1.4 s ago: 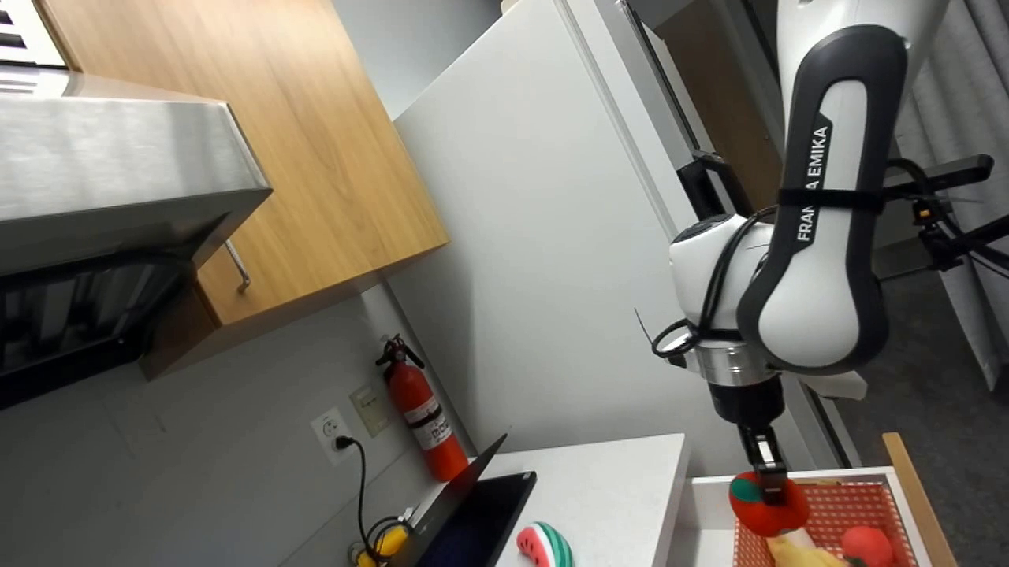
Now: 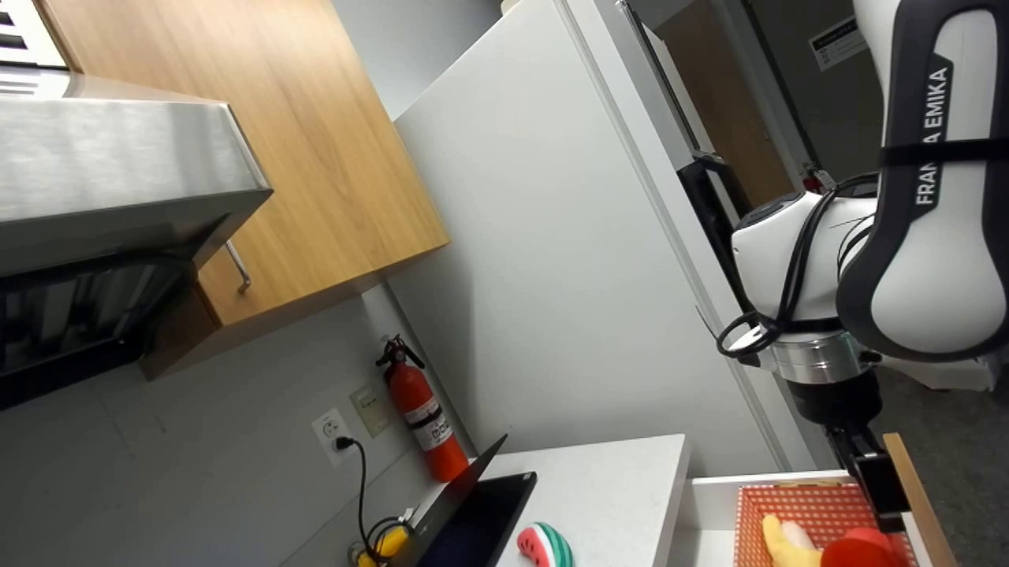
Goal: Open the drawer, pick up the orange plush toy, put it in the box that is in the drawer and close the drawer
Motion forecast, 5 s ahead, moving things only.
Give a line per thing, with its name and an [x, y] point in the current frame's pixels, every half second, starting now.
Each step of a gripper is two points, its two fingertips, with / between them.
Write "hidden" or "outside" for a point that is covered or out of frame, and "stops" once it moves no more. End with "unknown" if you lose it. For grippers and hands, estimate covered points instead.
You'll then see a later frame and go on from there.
orange plush toy with green leaf: [859, 558] [859, 558] [859, 558] [859, 558] [859, 558] [859, 558] [850, 558] [836, 558] [822, 558] [788, 557] [738, 555]
white drawer with wooden front: [810, 520] [810, 520] [810, 520] [810, 520] [810, 520] [810, 520] [802, 520] [789, 521] [776, 521] [747, 521] [704, 522]
red checkered box: [823, 531] [823, 531] [823, 531] [823, 531] [823, 531] [823, 531] [814, 531] [801, 531] [787, 531] [757, 531] [712, 531]
yellow plush banana: [795, 547] [795, 547] [795, 547] [795, 547] [795, 547] [795, 547] [786, 547] [774, 547] [762, 547] [733, 547] [713, 547]
red plush fruit: [867, 547] [867, 547] [867, 547] [867, 547] [867, 547] [867, 547] [859, 547] [846, 547] [833, 547] [800, 546] [752, 545]
gripper: [853, 470]/[891, 528] [879, 467]/[923, 528] [879, 475]/[905, 513] [920, 491]/[922, 494] [963, 489]/[964, 489] [991, 496]/[991, 496] [967, 501]/[967, 502] [948, 504]/[948, 505] [922, 517]/[922, 517] [873, 527]/[873, 527] [815, 531]/[815, 531]

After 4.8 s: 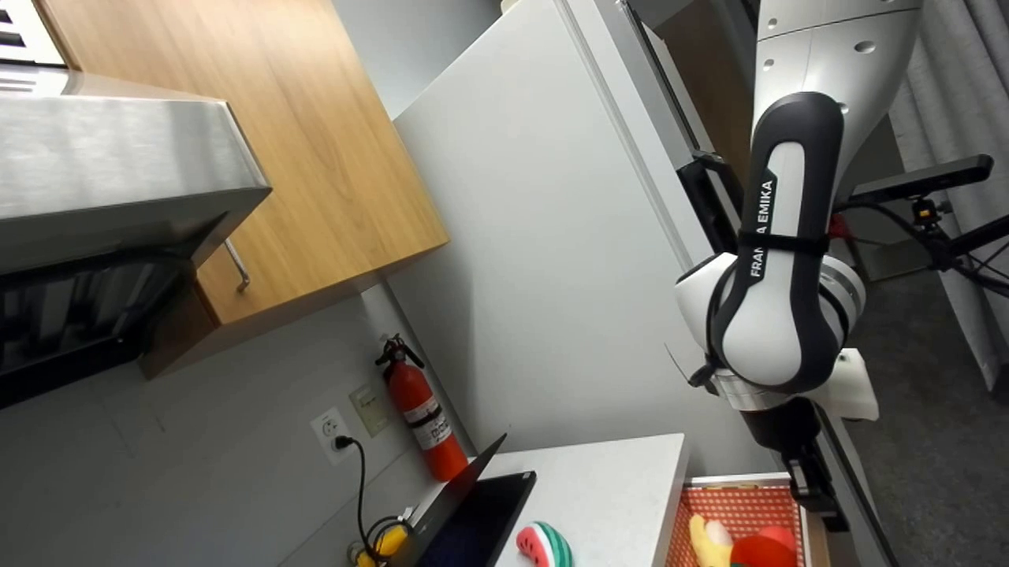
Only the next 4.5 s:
orange plush toy with green leaf: [763, 556] [705, 554] hidden hidden hidden hidden hidden hidden hidden hidden
white drawer with wooden front: [725, 521] [672, 523] [635, 523] stops
red checkered box: [735, 531] [680, 532] [642, 532] hidden hidden hidden hidden hidden hidden hidden
red plush fruit: [776, 545] [721, 545] hidden hidden hidden hidden hidden hidden hidden hidden
gripper: [843, 529]/[843, 530] [771, 536]/[771, 536] [724, 552]/[724, 552] [787, 539]/[787, 539] [848, 523]/[848, 523] [866, 531]/[866, 531] [830, 516]/[830, 516] [787, 486]/[801, 508] [761, 448]/[792, 498] [746, 423]/[768, 472]

